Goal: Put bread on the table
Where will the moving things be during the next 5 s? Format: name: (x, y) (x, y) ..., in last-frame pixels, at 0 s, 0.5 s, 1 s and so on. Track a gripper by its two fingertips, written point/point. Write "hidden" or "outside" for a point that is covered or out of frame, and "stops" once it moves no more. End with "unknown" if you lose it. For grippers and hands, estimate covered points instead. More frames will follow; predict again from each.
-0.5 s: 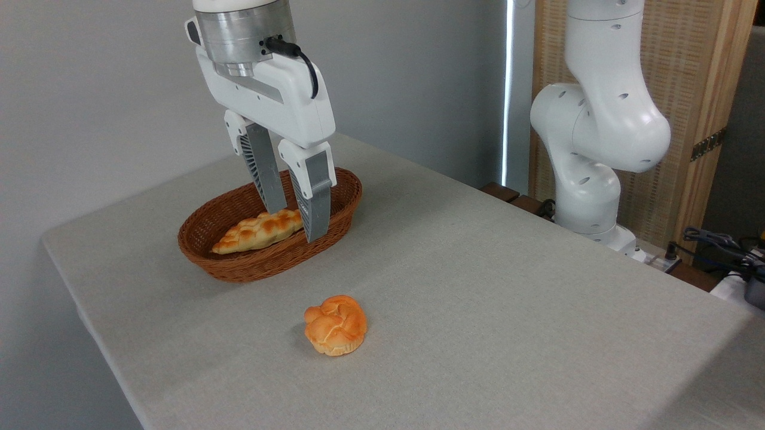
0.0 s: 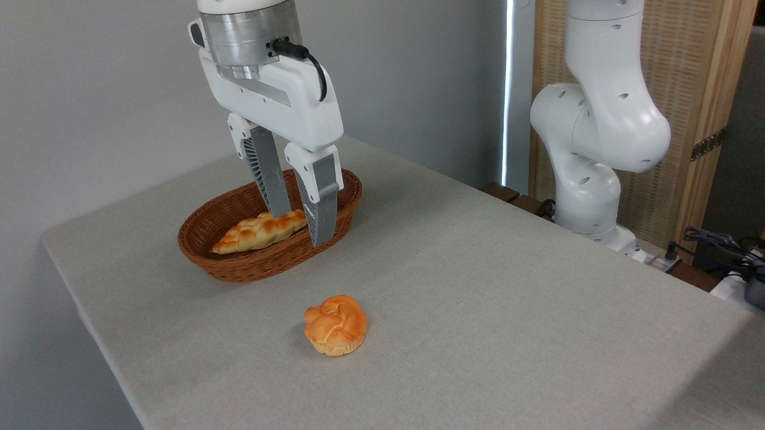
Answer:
long golden bread: (262, 232) (262, 232) (262, 232) (262, 232) (262, 232) (262, 232) (262, 232) (261, 232) (262, 234) (269, 231) (258, 216)
robot gripper: (281, 217)/(320, 246) (269, 199)/(309, 230) (257, 182)/(297, 213) (254, 184)/(293, 214) (257, 199)/(293, 226) (259, 213)/(292, 239) (257, 222)/(289, 245) (255, 225)/(287, 246) (262, 229)/(275, 244) (264, 222)/(277, 234) (253, 207)/(267, 217)

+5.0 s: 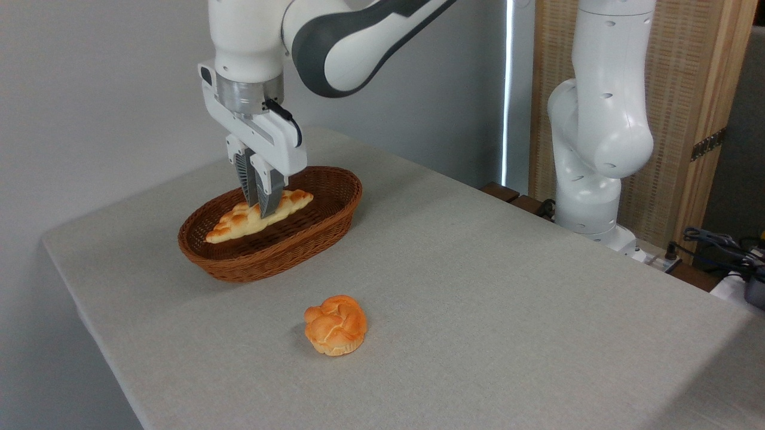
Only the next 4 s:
long golden bread: (258, 216) (297, 229) (337, 243) (373, 259) (391, 281) stops
robot gripper: (253, 207)/(267, 217) (291, 219)/(303, 231) (328, 232)/(340, 244) (355, 241)/(370, 255) (338, 227)/(367, 251) (306, 189)/(337, 215) (270, 176)/(310, 207) (270, 186)/(307, 216) (275, 191)/(308, 219)

